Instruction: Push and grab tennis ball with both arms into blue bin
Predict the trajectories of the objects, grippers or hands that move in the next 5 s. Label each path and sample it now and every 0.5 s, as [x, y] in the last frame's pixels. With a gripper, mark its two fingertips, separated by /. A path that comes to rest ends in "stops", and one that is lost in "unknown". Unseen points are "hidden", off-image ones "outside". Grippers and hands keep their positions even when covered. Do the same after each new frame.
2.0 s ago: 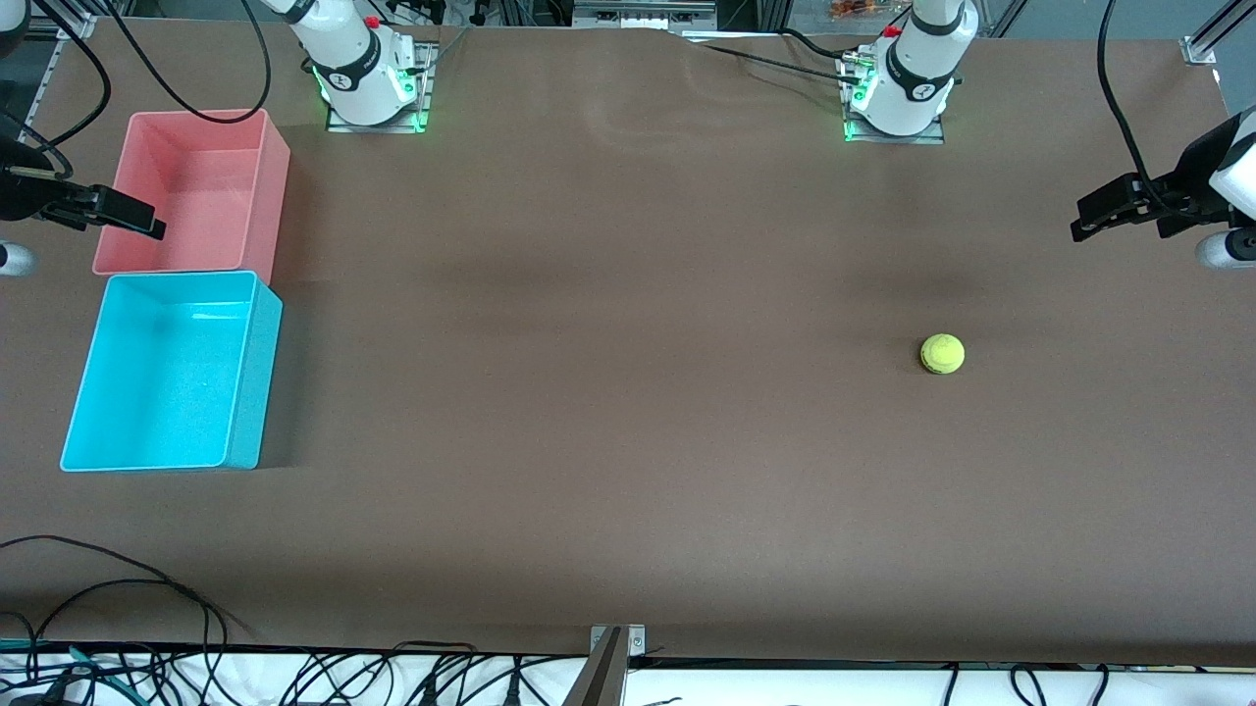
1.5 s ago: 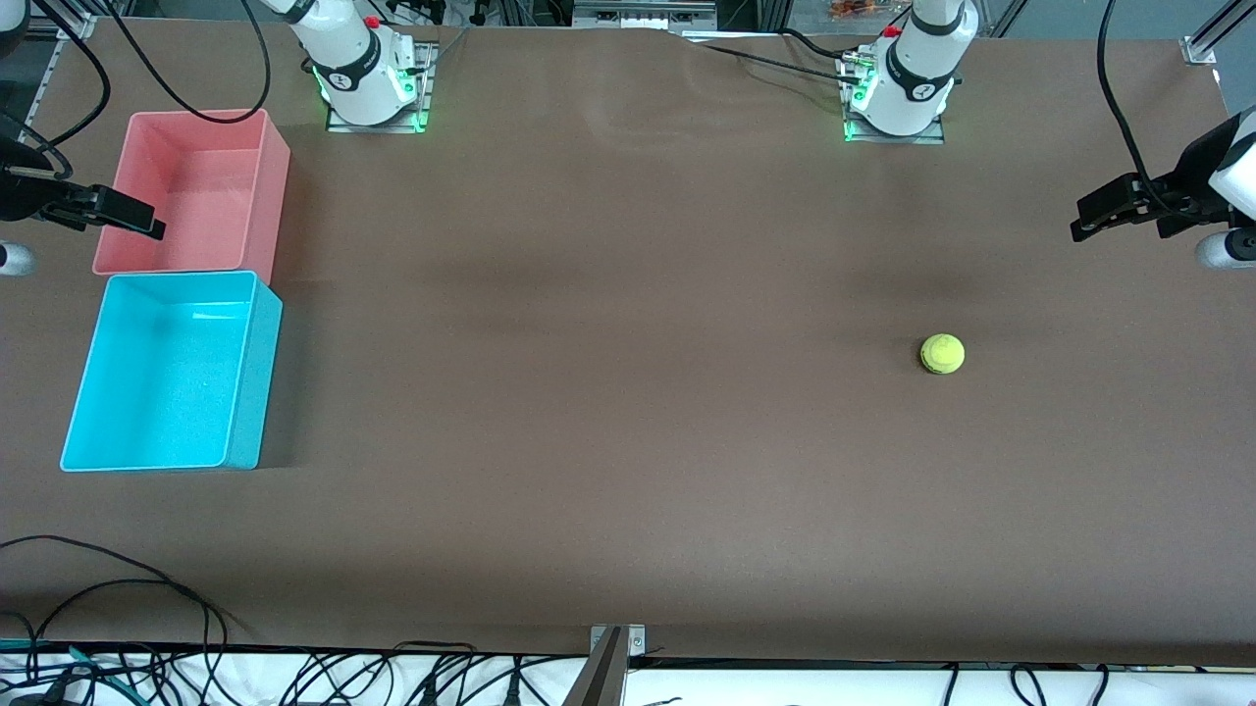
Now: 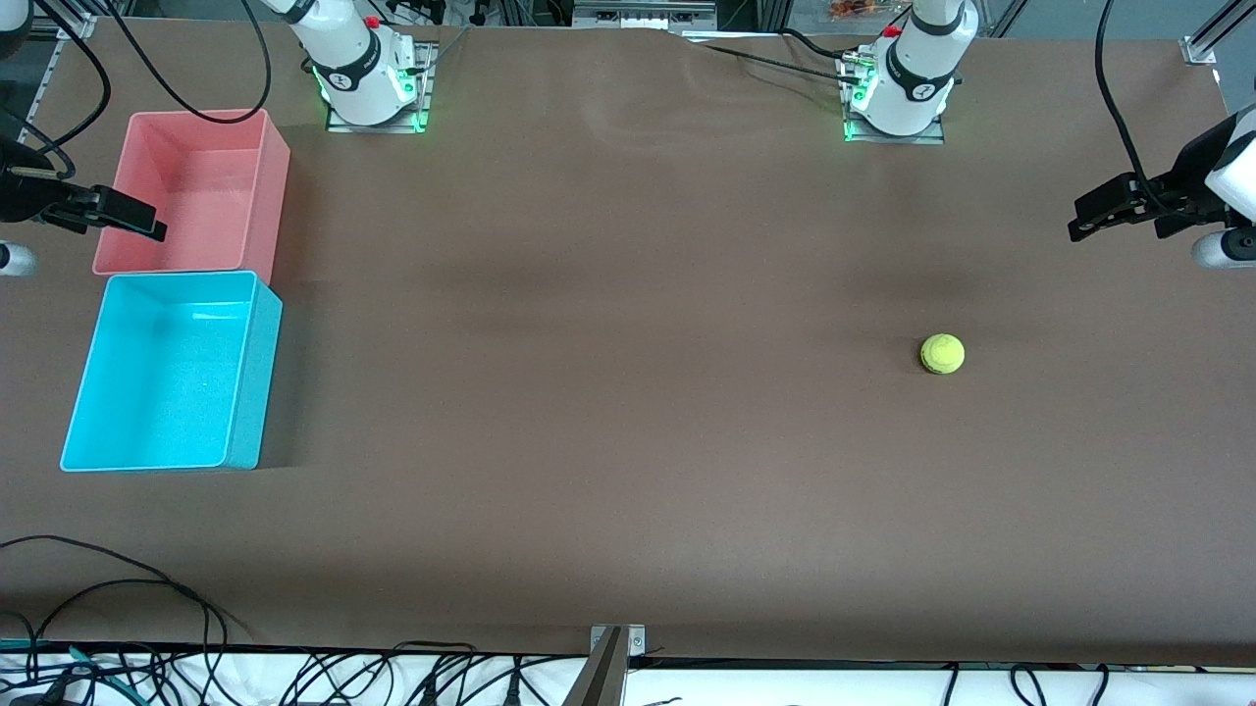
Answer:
robot's left gripper: [1075, 231]/[1154, 229] [1075, 231]/[1155, 229] [1068, 231]/[1148, 229] [1068, 231]/[1149, 229] [1068, 231]/[1149, 229] [1068, 231]/[1149, 229] [1070, 234]/[1150, 232] [1067, 243]/[1146, 240] [1086, 239]/[1170, 234] [1051, 291]/[1129, 289] [1007, 330]/[1076, 329]
robot's right gripper: [89, 227]/[160, 233] [89, 227]/[160, 233] [89, 228]/[159, 234] [88, 227]/[159, 234] [90, 237]/[160, 243] [92, 265]/[162, 272] [92, 270]/[162, 275] [85, 262]/[156, 267] [77, 252]/[149, 257] [64, 249]/[136, 256] [67, 249]/[138, 256]

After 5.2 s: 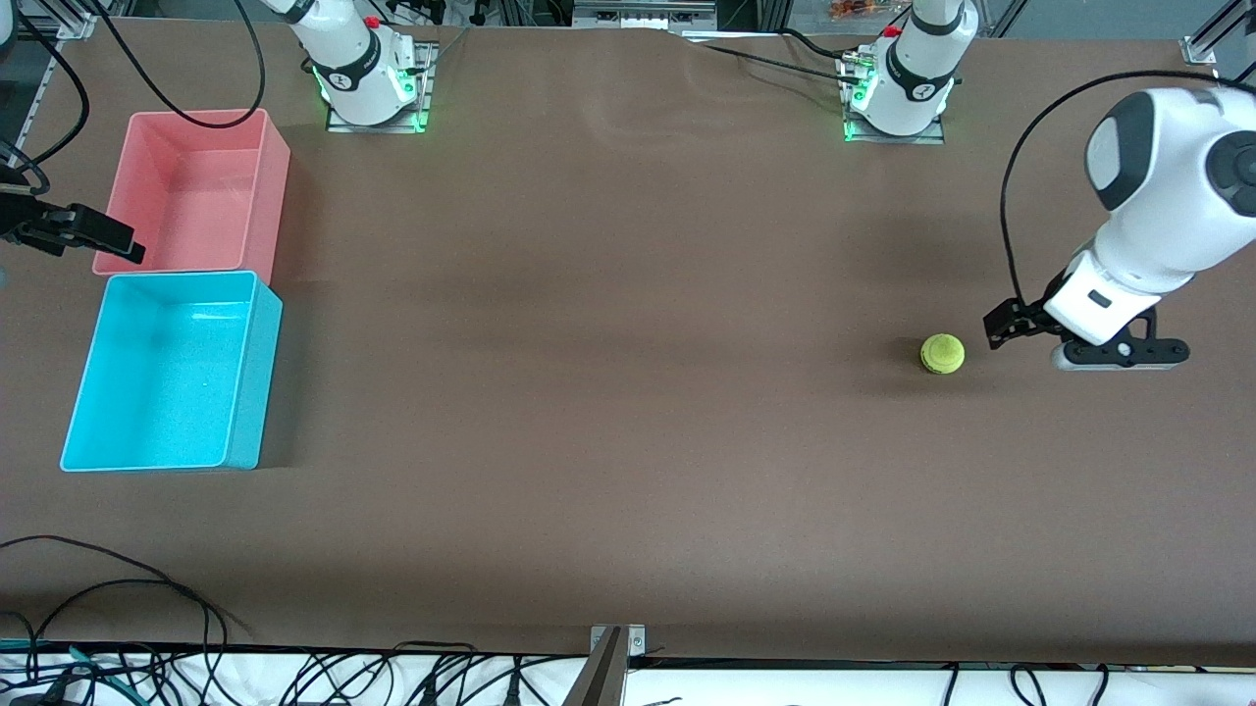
yellow tennis ball: [942, 353] [942, 353] [942, 353] [942, 353] [942, 353] [942, 353] [942, 353] [942, 353] [942, 353] [863, 350] [723, 348]
robot's left gripper: [993, 341]/[1059, 341] [958, 354]/[1018, 355] [961, 362]/[1010, 361] [964, 362]/[984, 366] [978, 360]/[978, 361] [994, 359]/[994, 359] [992, 362]/[992, 362] [990, 358]/[990, 358] [979, 364]/[979, 365] [902, 364]/[902, 365] [890, 368]/[891, 369]

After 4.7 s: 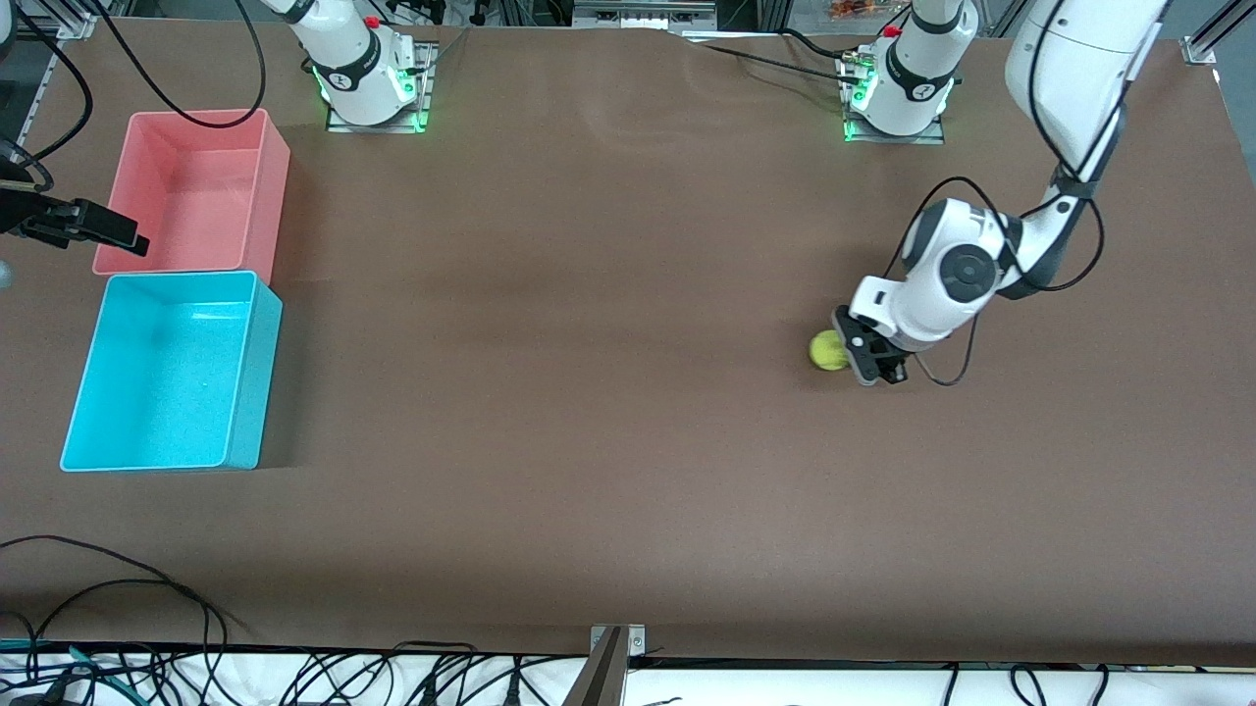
yellow tennis ball: [830, 349] [676, 348] [535, 348] [419, 351] [330, 357] [294, 361] [303, 364] [298, 363] [300, 364] [300, 365] hidden
robot's left gripper: [866, 361]/[866, 362] [922, 371]/[924, 373] [986, 351]/[999, 365] [1018, 301]/[1070, 341] [1035, 273]/[1106, 303] [1048, 297]/[1123, 324] [1106, 238]/[1197, 260] [1085, 219]/[1170, 225] [1057, 215]/[1137, 215] stops
robot's right gripper: [71, 242]/[142, 248] [77, 235]/[147, 241] [80, 235]/[150, 240] [75, 234]/[145, 240] [71, 234]/[141, 240] [70, 234]/[141, 240] [102, 258]/[168, 263] [142, 304]/[205, 308] [228, 350]/[287, 355] [251, 355]/[312, 354] [270, 361]/[329, 359]

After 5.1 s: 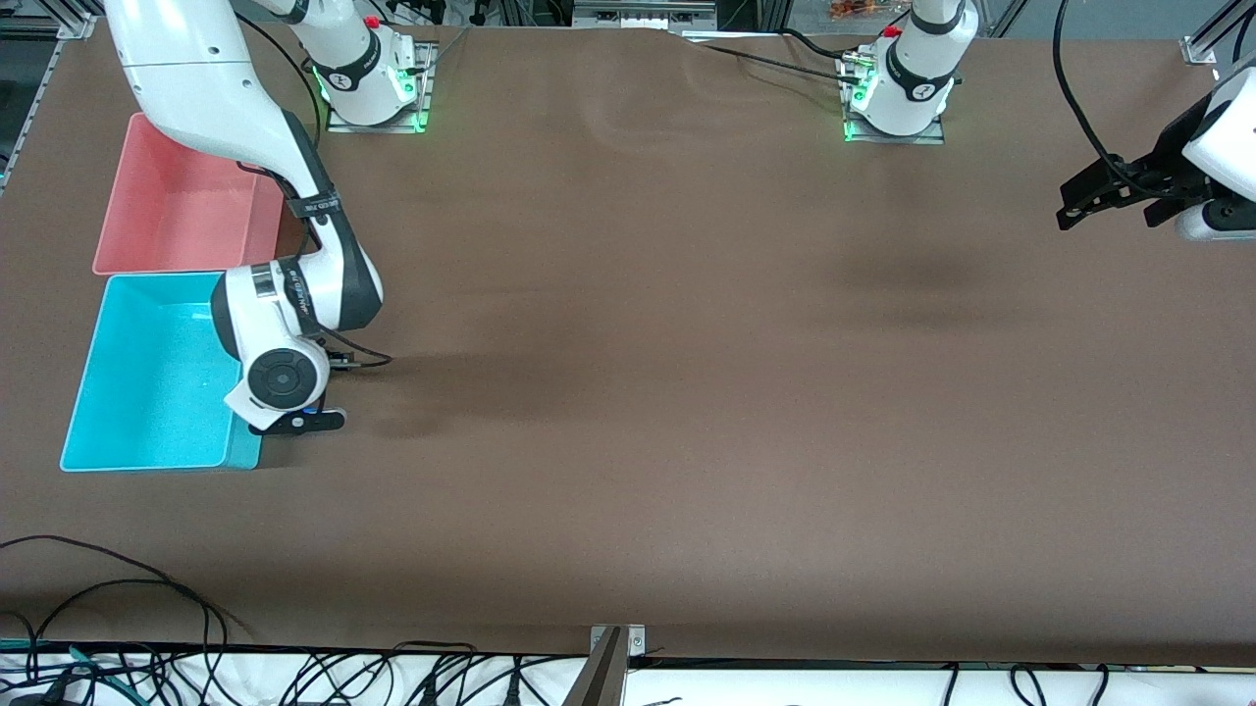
yellow tennis ball: hidden hidden hidden hidden hidden [188, 314] [211, 308] [227, 315] [244, 319] stops
robot's right gripper: [273, 361]/[332, 359] [270, 362]/[327, 358] [281, 362]/[324, 360] [285, 368]/[324, 365] [238, 359]/[284, 355] [166, 331]/[212, 329] [192, 305]/[232, 304] [200, 305]/[248, 305] [189, 309]/[247, 306] [140, 310]/[204, 309] [67, 280]/[137, 281]

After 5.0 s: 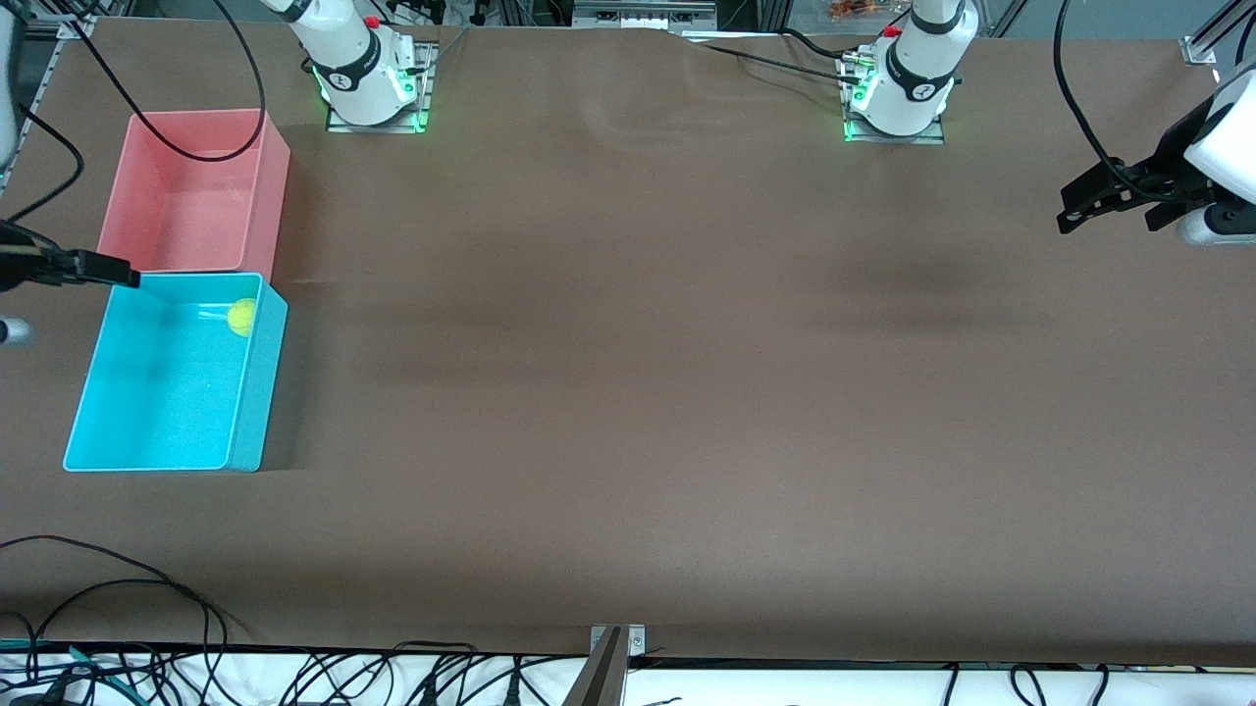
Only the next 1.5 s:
robot's right gripper: [67, 279]/[137, 281] [47, 240]/[121, 240] [81, 240]/[153, 241] [85, 241]/[156, 242]

